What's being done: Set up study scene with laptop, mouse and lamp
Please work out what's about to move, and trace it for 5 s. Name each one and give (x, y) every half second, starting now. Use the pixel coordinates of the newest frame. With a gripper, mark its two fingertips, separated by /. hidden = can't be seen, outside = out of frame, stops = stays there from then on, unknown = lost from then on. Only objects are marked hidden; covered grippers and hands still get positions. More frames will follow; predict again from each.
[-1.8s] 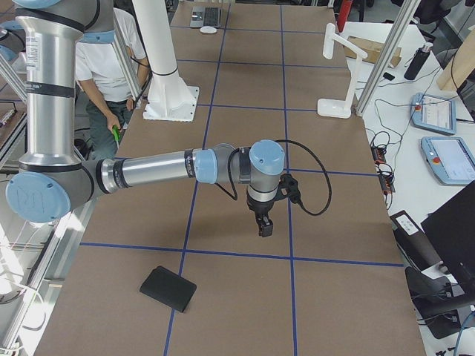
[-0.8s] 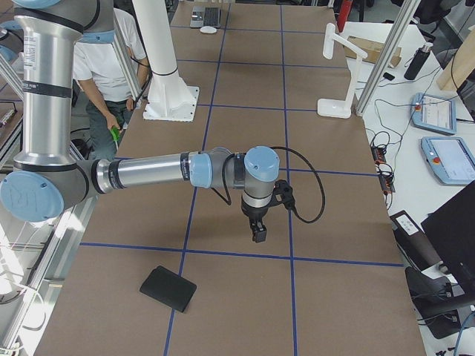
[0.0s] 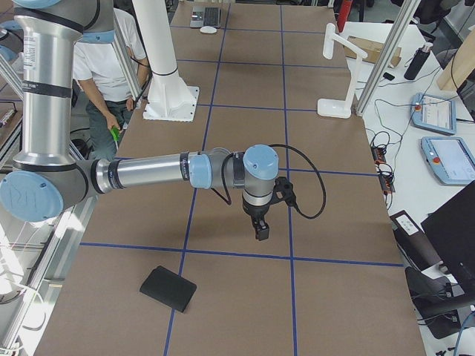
grey laptop: (207, 16) (207, 16) (207, 16) (207, 16) (207, 16) (207, 16) (207, 16) (207, 16) (208, 15) (217, 14) (235, 11)
robot's right gripper: (249, 213)/(259, 237) (248, 217)/(257, 241) (249, 212)/(258, 236) (244, 216)/(254, 240) (239, 218)/(250, 241) (236, 219)/(248, 242) (236, 217)/(247, 240) (233, 213)/(244, 236) stops

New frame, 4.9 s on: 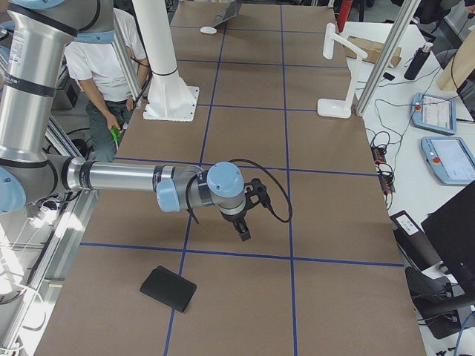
grey laptop: (229, 11) (251, 12) (267, 20) (273, 38) (271, 61) (269, 84) (272, 95) (277, 98) (282, 101) stops
robot's left gripper: outside outside outside (279, 8)/(280, 8) (277, 39)/(278, 39) (283, 57)/(284, 57) (291, 69)/(292, 69) (298, 74)/(299, 74) (302, 76)/(303, 76) (302, 76)/(303, 76) (296, 74)/(308, 74)

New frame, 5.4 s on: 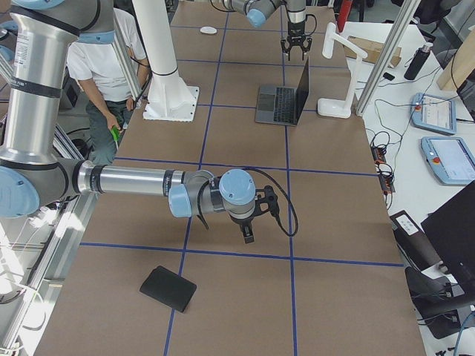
robot's left gripper: (290, 62)/(302, 61) (275, 41)/(286, 43) (267, 21)/(276, 27) (263, 2)/(266, 9) outside/(256, 1) outside outside stops
robot's right gripper: (242, 211)/(248, 236) (243, 211)/(249, 236) (241, 214)/(247, 239) (230, 234)/(241, 258) (207, 256)/(222, 278) (185, 268)/(201, 288) (188, 271)/(202, 292) (180, 277)/(192, 299) (178, 277)/(190, 299) (176, 274)/(187, 295) (174, 273)/(183, 293)

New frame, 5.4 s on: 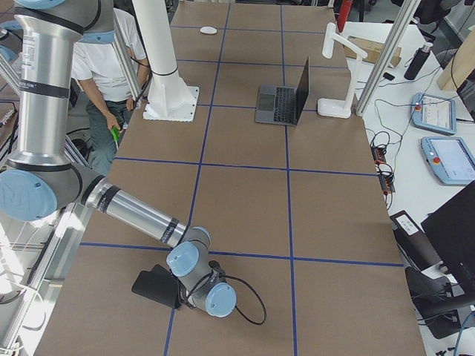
black mouse pad: (160, 286) (159, 286) (158, 286) (169, 279) (205, 256) (229, 231) (252, 205) (265, 184) (268, 167) (273, 153) (276, 146)
robot's right gripper: (172, 274)/(179, 290) (170, 278)/(173, 285) (169, 282)/(169, 282) (182, 269)/(182, 269) (221, 241)/(221, 241) (249, 210)/(249, 210) (265, 188)/(265, 188) (271, 158)/(271, 159) (275, 142)/(275, 142) (287, 133)/(287, 133) (291, 126)/(291, 127)

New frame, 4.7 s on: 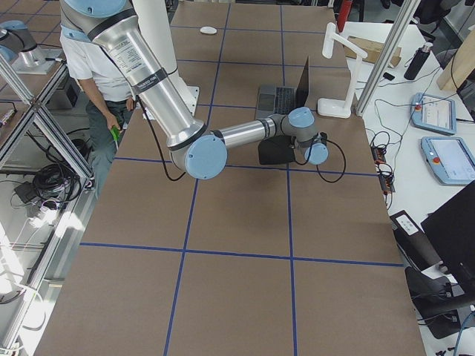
robot's left gripper: outside outside outside outside outside outside outside outside outside/(236, 2) (236, 5)/(234, 11) (232, 14)/(230, 20)
robot's right gripper: (290, 129)/(290, 129) (292, 122)/(291, 126) (298, 114)/(296, 122) (302, 117)/(299, 125) (293, 135)/(288, 145) (276, 158)/(271, 169) (266, 179)/(265, 191) (270, 198)/(273, 213) (269, 198)/(275, 221) (259, 200)/(268, 223) (259, 197)/(268, 220)

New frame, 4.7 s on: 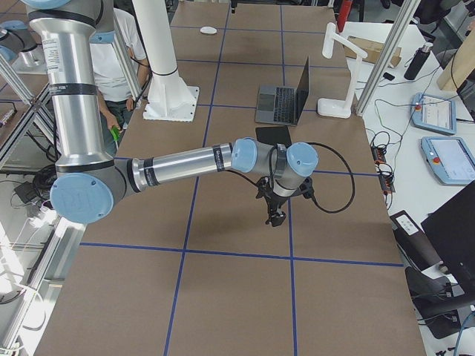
robot's left gripper: (235, 10)/(233, 16) (228, 17)/(227, 22) (222, 23)/(221, 30) (218, 24)/(216, 30) (216, 26)/(213, 32) (213, 29)/(209, 35) (211, 30)/(207, 36) (209, 31)/(206, 36) (209, 32)/(206, 36) (209, 35)/(206, 38) (210, 40)/(207, 43)

